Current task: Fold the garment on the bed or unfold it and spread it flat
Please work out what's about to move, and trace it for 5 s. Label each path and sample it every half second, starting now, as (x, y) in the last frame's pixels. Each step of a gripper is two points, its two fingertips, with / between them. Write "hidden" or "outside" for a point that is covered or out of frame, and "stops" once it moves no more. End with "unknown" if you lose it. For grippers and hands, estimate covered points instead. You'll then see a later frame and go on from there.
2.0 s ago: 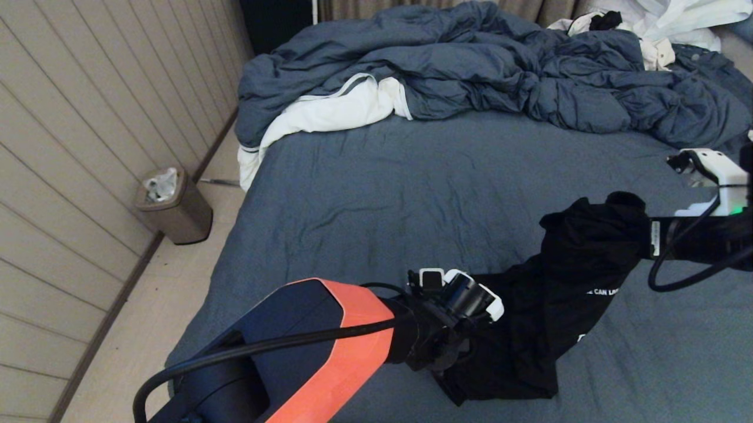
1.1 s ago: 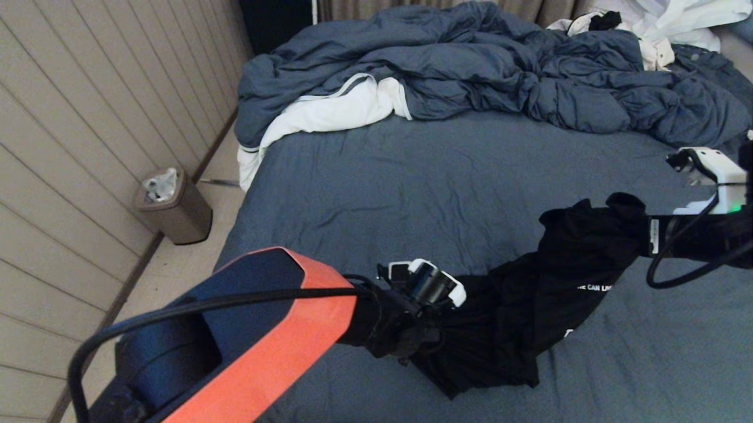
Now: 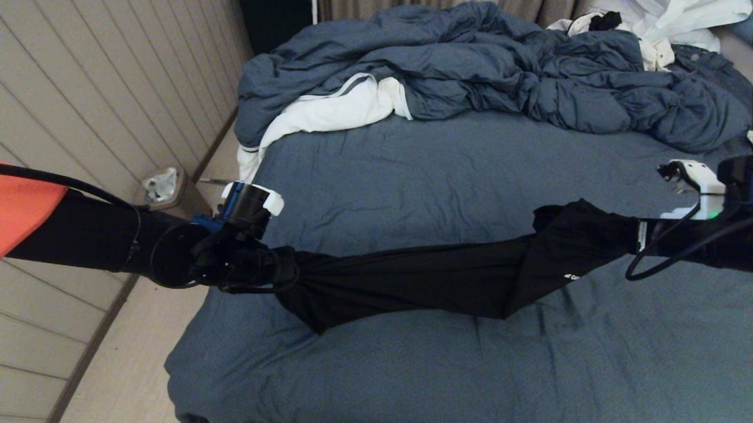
black T-shirt: (461, 270) (456, 279) (451, 287) stops
robot's left gripper: (280, 271)/(282, 271) (284, 284)/(286, 284) (286, 295)/(302, 292) (269, 286)/(307, 279) (238, 271)/(282, 260) (216, 278)/(217, 277) (217, 287)/(218, 287) (219, 291)/(220, 291) (226, 295)/(227, 295) (229, 299)/(231, 299) (231, 301)/(232, 301)
robot's right gripper: (618, 235)/(621, 235) (604, 257)/(607, 257) (589, 271)/(606, 271) (589, 265)/(627, 266) (596, 254)/(631, 257) (592, 235)/(593, 235) (550, 244)/(551, 244) (541, 242)/(566, 244) (536, 253)/(572, 255) (554, 257)/(555, 257) (568, 257)/(569, 257)

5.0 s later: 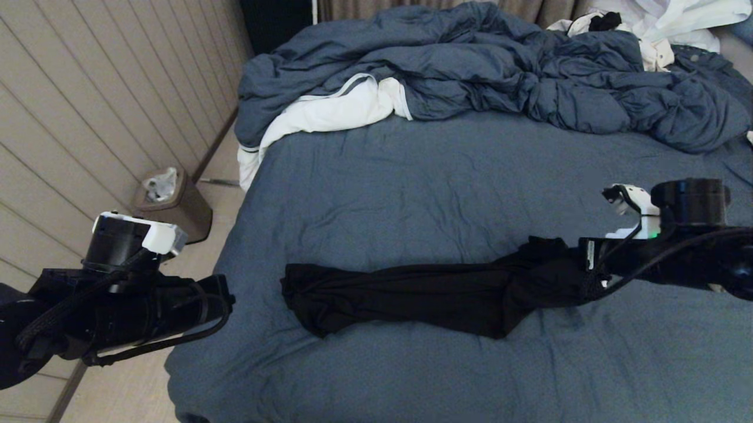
black T-shirt: (451, 290) (463, 296) (477, 311) (479, 315) (480, 322) (480, 322) (480, 322) (480, 322) (480, 322) (485, 316) (489, 303)
robot's left gripper: (231, 301)/(232, 301) (234, 303)/(235, 303) (237, 307)/(238, 306) (238, 308)/(239, 308) (239, 309)/(240, 309) (243, 313)/(244, 313) (244, 315)/(245, 315) (245, 317)/(246, 317) (245, 318)/(246, 318) (247, 318)/(248, 317) (248, 311)/(249, 311)
robot's right gripper: (568, 257)/(569, 257) (618, 293)/(620, 293) (650, 360)/(652, 360) (656, 330)/(658, 330) (635, 358)/(672, 351) (607, 333)/(658, 329) (575, 321)/(627, 318) (559, 324)/(598, 321) (574, 318)/(576, 318) (581, 273)/(582, 273) (577, 196)/(578, 196)

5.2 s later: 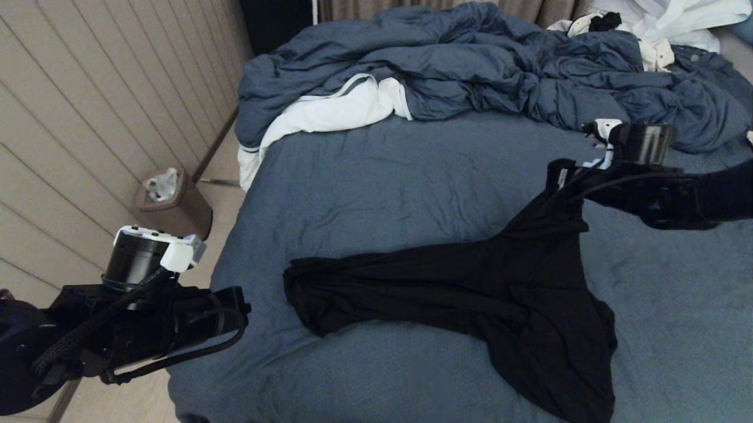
robot's right gripper: (564, 178)/(565, 178) (536, 168)/(538, 168) (523, 184)/(533, 184) (514, 184)/(546, 185) (509, 210)/(548, 211) (516, 217)/(539, 218) (530, 209)/(531, 209) (526, 210)/(536, 210) (514, 213)/(545, 213) (516, 217)/(540, 217) (526, 218)/(528, 218)

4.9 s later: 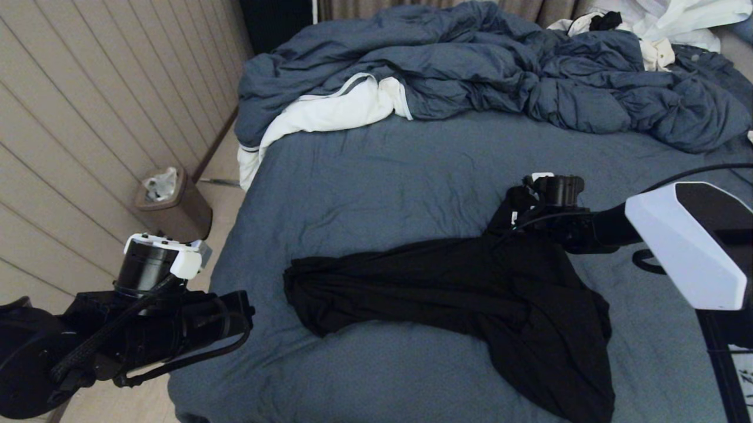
robot's right gripper: (527, 218)/(528, 218) (527, 210)/(528, 210) (512, 184)/(513, 184) (486, 180)/(488, 180) (518, 191)/(520, 191) (567, 217)/(568, 217) (563, 234)/(565, 234) (536, 236)/(537, 236) (520, 222)/(521, 222) (500, 205)/(501, 205) (474, 185)/(476, 184)

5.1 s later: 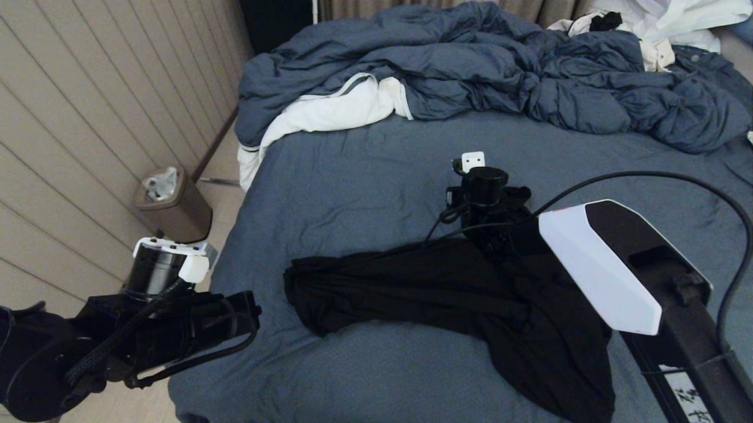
robot's left gripper: (258, 312)/(259, 312) (259, 313)/(260, 312) (261, 314)/(262, 313) (261, 316)/(262, 315) (274, 331)/(275, 331) (292, 317)/(293, 316) (319, 291)/(323, 290) (291, 270)/(323, 270) (290, 274)/(331, 275) (304, 272)/(317, 272) (300, 246)/(301, 246)
robot's right gripper: (473, 183)/(474, 183) (501, 172)/(502, 172) (535, 198)/(536, 198) (563, 281)/(565, 281) (605, 340)/(606, 340) (585, 330)/(587, 330) (586, 328)/(588, 328) (585, 327)/(586, 327) stops

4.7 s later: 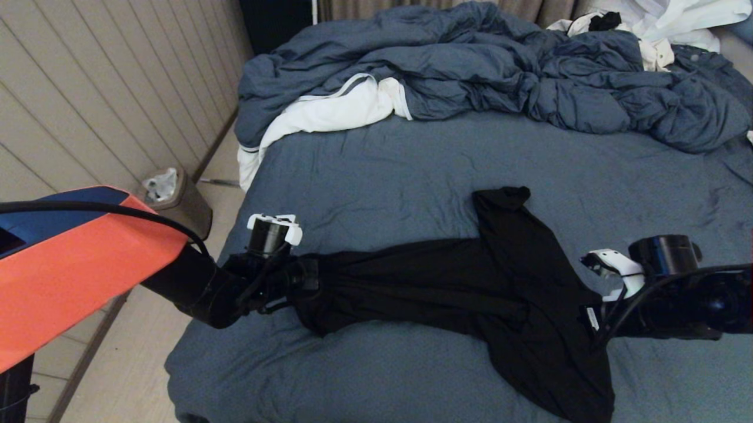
black T-shirt: (479, 294) (472, 291) stops
robot's left gripper: (310, 268)/(311, 268) (294, 237)/(295, 237) (281, 200)/(282, 200) (284, 187)/(285, 187) (279, 195)/(287, 194) (260, 196)/(290, 190) (261, 268)/(299, 261) (293, 282)/(295, 281) (304, 298)/(319, 294) (293, 308)/(326, 302) (302, 304)/(340, 302)

